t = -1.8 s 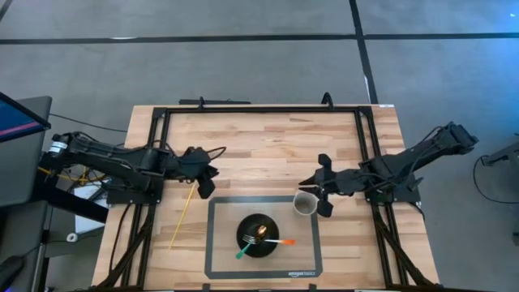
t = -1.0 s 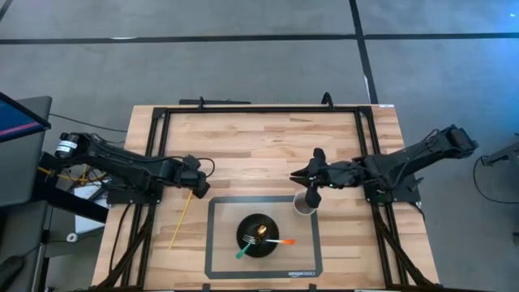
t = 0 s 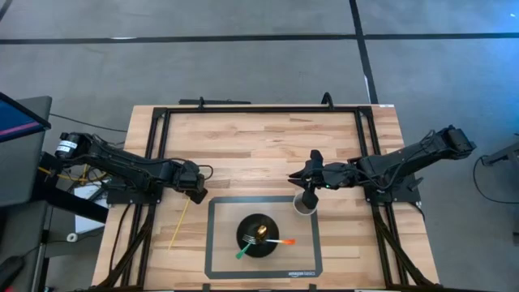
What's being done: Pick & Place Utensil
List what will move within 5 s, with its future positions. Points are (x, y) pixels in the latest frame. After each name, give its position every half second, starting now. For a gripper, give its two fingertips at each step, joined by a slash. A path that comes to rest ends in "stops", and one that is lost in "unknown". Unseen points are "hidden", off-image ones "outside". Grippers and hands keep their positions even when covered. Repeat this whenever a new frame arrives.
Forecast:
yellow straw: (182, 216) (182, 216) (200, 205) (218, 193) (231, 190) (241, 192) (241, 192) (241, 192) (255, 189) (279, 182) (302, 185)
robot's left gripper: (191, 185)/(194, 188) (193, 186)/(197, 188) (207, 179)/(207, 180) (225, 173)/(224, 173) (234, 181)/(234, 181) (239, 181)/(239, 181) (239, 182)/(239, 182) (240, 182)/(240, 183) (241, 180)/(240, 188) stops
robot's right gripper: (288, 180)/(289, 177) (288, 180)/(289, 177) (288, 178)/(288, 175) (277, 178)/(278, 175) (251, 193)/(251, 189) (239, 199)/(239, 192) (240, 197)/(239, 193) (240, 194)/(240, 194) (244, 188)/(244, 188) (276, 184)/(276, 184) (300, 185)/(300, 185)

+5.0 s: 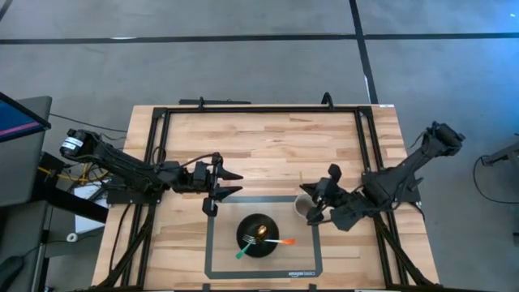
yellow straw: (302, 185) (302, 182) (306, 227) (302, 240) (295, 244) (298, 250) (298, 252) (299, 257) (318, 236) (332, 223) (334, 222)
light gray cup: (306, 205) (307, 226) (306, 233) stops
robot's left gripper: (243, 179)/(242, 188) (244, 174)/(243, 183) (244, 175)/(244, 183) (245, 176)/(244, 184) (245, 176)/(244, 184) (245, 176)/(244, 184) (245, 176)/(244, 184) (244, 185)/(242, 193) (267, 220)/(264, 226) (306, 237)/(303, 245) (316, 249)/(311, 259)
robot's right gripper: (300, 185)/(300, 185) (302, 179)/(302, 179) (306, 218)/(306, 218) (300, 249)/(300, 249) (297, 245)/(297, 245) (299, 248)/(299, 248) (298, 246)/(298, 246) (299, 257)/(299, 257) (316, 239)/(316, 239) (334, 221)/(334, 221) (335, 224)/(335, 224)

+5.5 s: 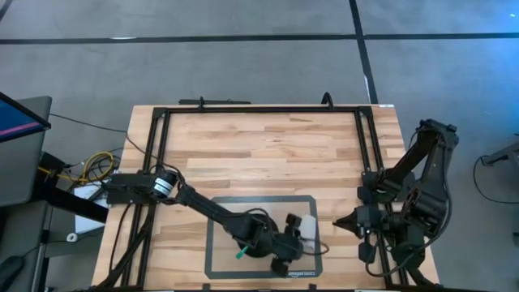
yellow straw: (332, 222) (308, 218) (284, 213) (274, 212) (274, 211) (268, 206) (253, 197) (242, 192) stops
light gray cup: (307, 231) (306, 231) (306, 231) (306, 231) (306, 231) (306, 231) (306, 231) (306, 231) (306, 231) (305, 227) (302, 220)
robot's left gripper: (306, 244)/(303, 254) (295, 207)/(295, 219) (278, 213)/(276, 221) (280, 210)/(278, 219) (279, 213)/(279, 214) (275, 208)/(275, 209) (255, 200)/(255, 201) (247, 187)/(247, 187) stops
robot's right gripper: (334, 223)/(334, 223) (311, 230)/(311, 230) (282, 217)/(282, 217) (273, 214)/(273, 214) (272, 210)/(272, 209) (283, 225)/(283, 215) (307, 258)/(307, 249) (308, 254)/(309, 246) (308, 249)/(309, 241) (307, 241)/(309, 235) (304, 228)/(305, 227)

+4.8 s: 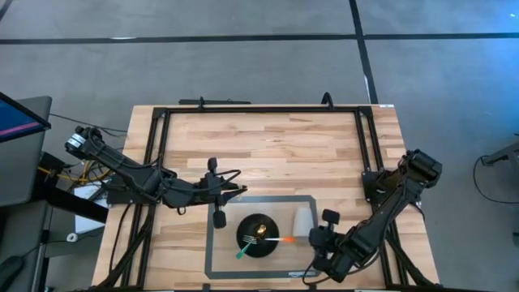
light gray cup: (303, 223) (300, 216) (301, 217) (300, 217) (300, 217) (295, 214) (293, 211) (294, 205) hidden hidden (293, 210)
robot's right gripper: (308, 234)/(308, 231) (305, 230)/(306, 230) (307, 240)/(308, 237) (306, 245)/(307, 238) (305, 236)/(306, 229) (298, 230)/(300, 224) (292, 222)/(294, 215) (297, 201)/(298, 199) (305, 210)/(305, 209) (300, 207)/(300, 207) (293, 204)/(293, 203)

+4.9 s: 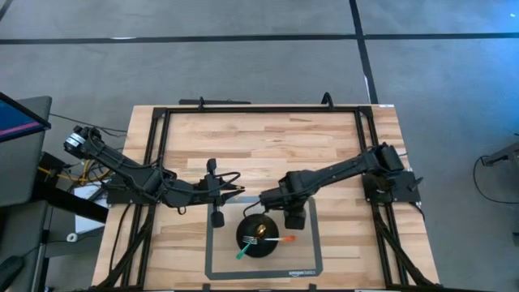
yellow straw: (238, 192) (238, 192) (255, 195) (272, 197) (289, 200) (286, 201) (283, 202) (280, 203) stops
robot's left gripper: (245, 189)/(245, 190) (245, 188)/(245, 190) (245, 188)/(245, 190) (265, 194)/(265, 196) (289, 194)/(289, 195) (289, 193)/(288, 199) (288, 188)/(287, 201) (284, 190)/(284, 203) (252, 164)/(252, 176) (205, 151)/(204, 160) (190, 153)/(190, 160)
robot's right gripper: (293, 205)/(293, 205) (294, 206)/(294, 201) (295, 202)/(295, 197) (314, 188)/(314, 183) (317, 177)/(317, 172) (315, 166)/(316, 161) (315, 165)/(316, 161) (315, 165)/(316, 161) (314, 160)/(315, 155) (314, 154)/(316, 149) (321, 159)/(322, 154)

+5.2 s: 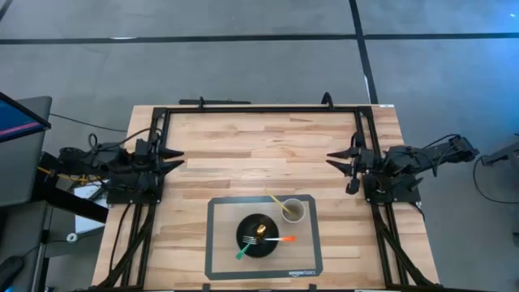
robot's left gripper: (185, 153)/(185, 160) (196, 166)/(196, 173) (199, 159)/(200, 165) (198, 151)/(200, 158) stops
robot's right gripper: (325, 161)/(326, 156) (336, 164)/(336, 159) (335, 169)/(335, 164) (334, 169)/(334, 164) (330, 171)/(330, 166) (326, 175)/(325, 170) stops

